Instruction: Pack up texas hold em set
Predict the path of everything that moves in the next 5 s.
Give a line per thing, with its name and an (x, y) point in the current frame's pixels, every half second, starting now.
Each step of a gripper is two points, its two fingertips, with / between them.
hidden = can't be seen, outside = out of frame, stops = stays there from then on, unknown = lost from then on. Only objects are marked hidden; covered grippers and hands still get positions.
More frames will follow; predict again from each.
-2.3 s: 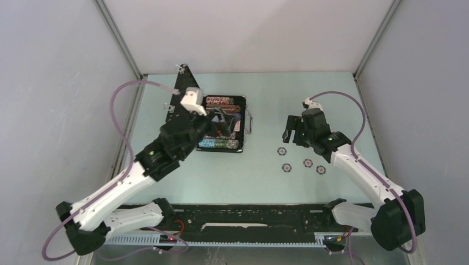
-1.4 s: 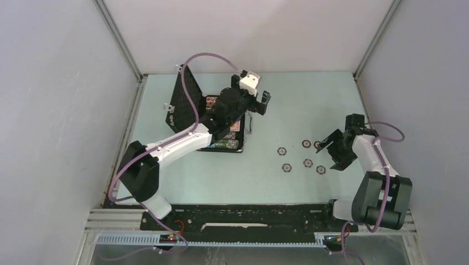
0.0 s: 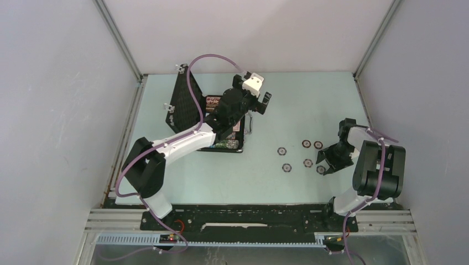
purple and white poker chip: (321, 170) (322, 170) (321, 167) (312, 163) stops
purple and white poker chip: (287, 168) (287, 168) (287, 168) (287, 168) (287, 168) (287, 168) (287, 168) (287, 168) (286, 167) (290, 163) (301, 159)
robot's right gripper: (318, 164)/(325, 174) (321, 167)/(325, 174) (321, 164)/(325, 171) (312, 160)/(316, 166) (309, 159)/(313, 165) (306, 157)/(313, 167) (294, 154)/(304, 165) (282, 161)/(293, 171) (283, 162)/(290, 169) (285, 162)/(290, 167) (306, 156)/(310, 162)

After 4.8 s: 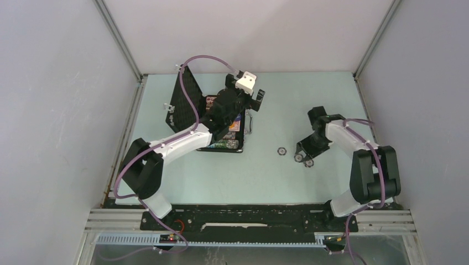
purple and white poker chip: (298, 158) (306, 159) (311, 160) stops
purple and white poker chip: (281, 152) (281, 152) (281, 152) (281, 152) (281, 152) (281, 152) (281, 152) (281, 152) (289, 154) (300, 157) (310, 160)
robot's right gripper: (298, 155)/(303, 161) (311, 156)/(315, 162) (310, 157)/(315, 164) (308, 155)/(314, 164) (301, 153)/(309, 163) (280, 147)/(289, 157) (279, 147)/(287, 155) (279, 148)/(287, 155) (280, 148)/(286, 154) (284, 146)/(290, 152) (310, 159)/(315, 165)

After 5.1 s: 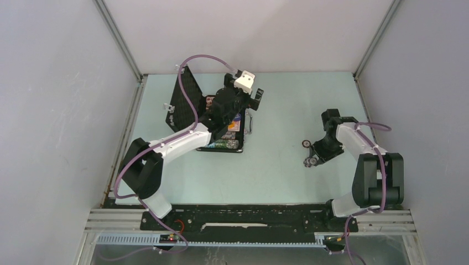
robot's right gripper: (312, 158)/(316, 165) (309, 157)/(314, 163) (306, 154)/(315, 165) (304, 150)/(314, 166) (308, 153)/(314, 171) (307, 153)/(312, 169) (307, 157)/(311, 170) (306, 159)/(308, 168) (300, 156)/(309, 172) (298, 151)/(318, 157) (301, 154)/(320, 157)

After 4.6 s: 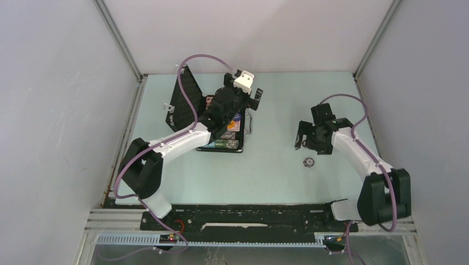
purple and white poker chip: (309, 163) (309, 162) (308, 162) (308, 162) (302, 163) (291, 165) (278, 168) stops
purple and white poker chip: (309, 161) (309, 161) (308, 161) (308, 161) (302, 162) (291, 165) (278, 168) stops
purple and white poker chip: (309, 161) (309, 161) (308, 161) (308, 161) (302, 162) (291, 165) (278, 168) stops
purple and white poker chip: (308, 163) (308, 163) (307, 163) (307, 163) (302, 164) (290, 166) (278, 169) stops
robot's left gripper: (240, 80)/(260, 90) (239, 81)/(259, 91) (239, 80)/(259, 90) (239, 80)/(259, 90) (239, 80)/(259, 90) (220, 78)/(240, 78) (199, 112)/(215, 116) (208, 139)/(220, 145) (226, 139)/(235, 147) (215, 118)/(229, 131) (193, 115)/(211, 126)
robot's right gripper: (298, 148)/(317, 153) (301, 157)/(319, 160) (301, 161)/(316, 163) (301, 162)/(312, 163) (300, 163)/(308, 163) (281, 168)/(289, 166) (265, 171)/(281, 165) (271, 155)/(291, 150) (269, 169)/(288, 164) stops

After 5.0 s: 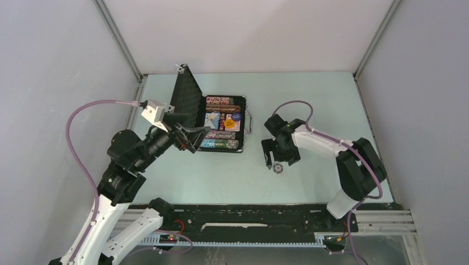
robot's right gripper: (270, 167)/(288, 164) (270, 173)/(285, 168) (272, 172)/(283, 168) (272, 172)/(283, 169) (273, 172)/(281, 169) (273, 172)/(281, 169) (273, 172)/(281, 169) (270, 172)/(283, 168) (265, 167)/(282, 161) (271, 161)/(292, 156) (267, 158)/(288, 158)

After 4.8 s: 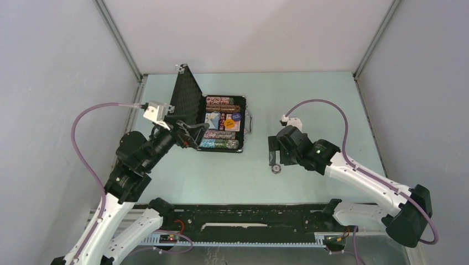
purple and white poker chip: (276, 168) (276, 168) (276, 168) (276, 168) (276, 168) (276, 169) (276, 169) (275, 165) (275, 162) (272, 158) (271, 156)
robot's left gripper: (189, 116)/(208, 122) (193, 118)/(211, 125) (196, 119)/(213, 127) (198, 120)/(215, 127) (198, 120)/(215, 128) (199, 120)/(216, 128) (199, 120)/(216, 128) (205, 122)/(221, 128) (225, 150)/(235, 147) (252, 159)/(259, 155) (265, 156)/(269, 153)
robot's right gripper: (271, 158)/(292, 156) (274, 154)/(292, 164) (276, 159)/(287, 175) (273, 161)/(282, 176) (275, 165)/(281, 176) (275, 166)/(280, 175) (276, 167)/(280, 174) (275, 162)/(279, 169) (274, 159)/(278, 167) (270, 153)/(275, 161) (268, 154)/(273, 161)

